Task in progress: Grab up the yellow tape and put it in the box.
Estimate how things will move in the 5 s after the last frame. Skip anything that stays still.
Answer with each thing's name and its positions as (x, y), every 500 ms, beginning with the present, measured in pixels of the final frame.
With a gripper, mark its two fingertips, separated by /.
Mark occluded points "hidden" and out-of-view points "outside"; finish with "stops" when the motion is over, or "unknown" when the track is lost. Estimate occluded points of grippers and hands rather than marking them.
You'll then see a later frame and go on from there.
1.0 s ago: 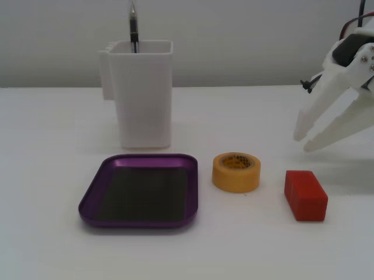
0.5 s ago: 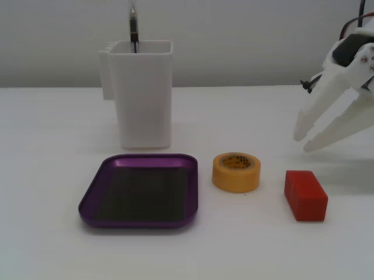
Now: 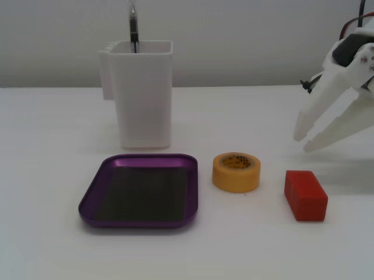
yellow tape roll: (236, 173) (236, 173) (236, 173) (236, 173) (215, 146) (167, 120) (145, 144) (148, 155) (151, 166) stops
gripper: (308, 175)/(305, 173) (297, 134)/(294, 132) (280, 129)/(277, 128) (268, 165)/(250, 166) (253, 172)/(252, 172) (175, 105)/(174, 105) (164, 149)/(164, 149) (168, 154)/(168, 154) (185, 156)/(168, 153) (226, 4)/outside (293, 86)/(278, 76)

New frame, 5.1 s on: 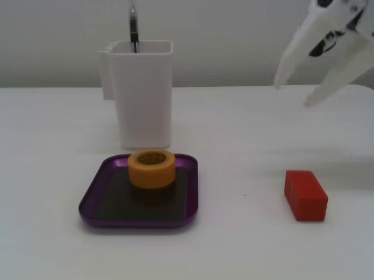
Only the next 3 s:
gripper: (294, 104)/(280, 94) (295, 156)/(283, 146) (307, 164)/(306, 164) stops

